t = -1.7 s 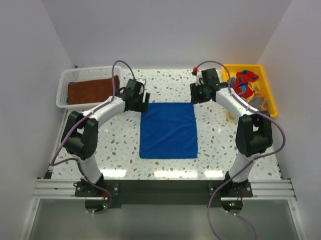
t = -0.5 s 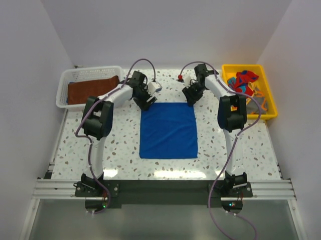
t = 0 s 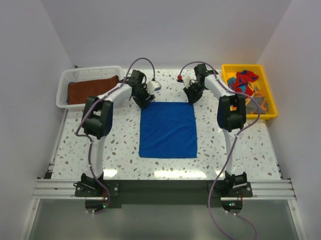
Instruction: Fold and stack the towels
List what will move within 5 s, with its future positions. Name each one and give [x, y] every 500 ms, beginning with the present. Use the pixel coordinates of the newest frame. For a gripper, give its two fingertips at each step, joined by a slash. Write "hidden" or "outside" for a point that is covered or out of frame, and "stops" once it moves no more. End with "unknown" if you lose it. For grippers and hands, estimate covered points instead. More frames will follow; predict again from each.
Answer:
blue towel: [168, 130] [167, 129] [166, 128] [165, 122] [164, 116] [162, 116] [162, 123] [161, 122] [161, 120] [162, 126] [162, 128]
robot's left gripper: [142, 101]/[146, 108] [142, 101]/[146, 105] [145, 103]/[145, 103] [142, 97]/[142, 97] [140, 89]/[140, 89] [136, 95]/[136, 95] [132, 108]/[132, 108] [131, 106]/[131, 106] [132, 104]/[132, 104] [134, 123]/[134, 123] [134, 128]/[134, 128]
robot's right gripper: [190, 104]/[190, 104] [190, 104]/[190, 104] [190, 104]/[190, 104] [190, 96]/[190, 96] [189, 88]/[189, 88] [188, 96]/[188, 96] [187, 107]/[187, 107] [188, 101]/[188, 101] [189, 95]/[189, 95] [188, 112]/[188, 112] [188, 117]/[188, 117]

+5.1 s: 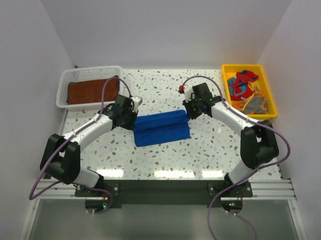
robot's left gripper: [134, 127]/[134, 127] [134, 132]/[134, 132] [135, 139]/[136, 139] [134, 137]/[142, 139] [140, 127]/[145, 128] [141, 140]/[145, 141] [143, 141]/[147, 142] [145, 145]/[147, 145] [140, 147]/[143, 147] [144, 138]/[148, 138] [139, 146]/[145, 146]
robot's right gripper: [188, 116]/[188, 116] [189, 117]/[189, 117] [188, 124]/[188, 124] [186, 129]/[189, 127] [177, 123]/[179, 122] [174, 133]/[176, 133] [176, 136]/[178, 135] [182, 134]/[184, 134] [187, 135]/[190, 134] [184, 117]/[187, 116] [188, 117]/[192, 117]

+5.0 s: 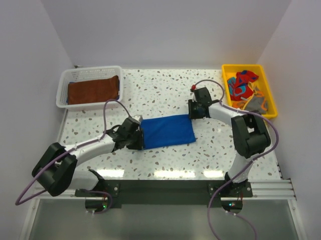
blue towel: [167, 131] [165, 132] [165, 132] [164, 132] [167, 132] [165, 131] [165, 132] [160, 128] [136, 101] [115, 82] [98, 82]
robot's left gripper: [140, 146]/[145, 147] [108, 120]/[124, 116] [98, 131]/[113, 126] [99, 130]/[114, 125] [117, 137]/[129, 130] [132, 138]/[142, 129] [140, 136]/[146, 132] [141, 128]/[141, 128] [121, 85]/[121, 85] [99, 68]/[99, 68] [75, 70]/[76, 70]
robot's right gripper: [188, 117]/[192, 117] [153, 131]/[163, 124] [137, 146]/[145, 138] [140, 145]/[142, 143] [147, 142]/[147, 142] [145, 141]/[145, 141] [143, 140]/[143, 140] [141, 144]/[152, 136] [166, 138]/[180, 129] [174, 139]/[188, 130] [175, 138]/[189, 129]

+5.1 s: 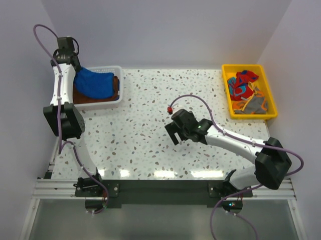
blue towel: [94, 83] [91, 87] [89, 88] stops
robot's left gripper: [74, 71]/[75, 71] [65, 87]/[74, 85] [66, 83]/[78, 80] [105, 81]/[113, 79] [109, 89]/[116, 88] [107, 86]/[114, 84] [106, 88]/[111, 88] [108, 91]/[114, 90] [110, 94]/[114, 93] [110, 91]/[113, 91] [110, 91]/[111, 91]
robot's right gripper: [175, 138]/[189, 129] [175, 139]/[190, 130] [177, 137]/[192, 128] [183, 132]/[199, 126] [184, 133]/[200, 126] [184, 133]/[199, 127] [184, 133]/[199, 127] [183, 134]/[199, 127] stops

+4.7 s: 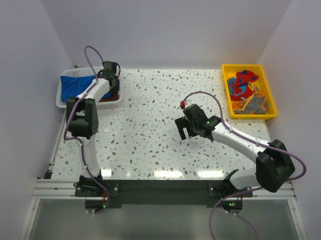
orange and gray patterned towel: [251, 102] [251, 102] [251, 102] [251, 102] [251, 102] [251, 102] [249, 98] [228, 77] [179, 118] [177, 136] [177, 136]
robot's left gripper: [110, 91]/[112, 91] [112, 91]/[112, 91] [113, 90]/[114, 90] [108, 86]/[120, 84] [96, 102]/[114, 100] [97, 116]/[114, 114] [97, 116]/[114, 114] [97, 115]/[114, 113] [100, 116]/[117, 114] [119, 114]/[134, 114] [145, 106]/[155, 106]
robot's right gripper: [183, 134]/[198, 128] [182, 135]/[197, 129] [182, 135]/[197, 129] [182, 126]/[198, 120] [228, 95]/[245, 100] [238, 106]/[249, 112] [246, 105]/[246, 105] [219, 53]/[219, 53] [174, 140]/[177, 138] [185, 118]/[194, 114] [189, 101]/[196, 99]

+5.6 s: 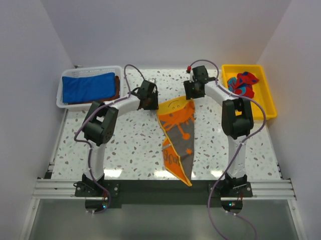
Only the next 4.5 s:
orange and gray patterned towel: [177, 136] [177, 136] [177, 135] [172, 127] [170, 80] [174, 87] [171, 110] [166, 111] [166, 112] [167, 121]
robot's left gripper: [153, 108]/[158, 108] [155, 108]/[155, 108] [155, 108]/[155, 108] [152, 100]/[152, 100] [145, 50]/[145, 50] [133, 68]/[133, 68] [141, 60]/[141, 60] [140, 73]/[140, 73] [142, 82]/[142, 82] [143, 107]/[143, 107]
robot's right gripper: [187, 99]/[194, 97] [187, 96]/[192, 95] [188, 96]/[190, 96] [188, 93]/[188, 93] [201, 44]/[201, 44] [207, 64]/[207, 64] [198, 54]/[198, 54] [181, 71]/[181, 71] [185, 81]/[185, 81] [187, 101]/[187, 101]

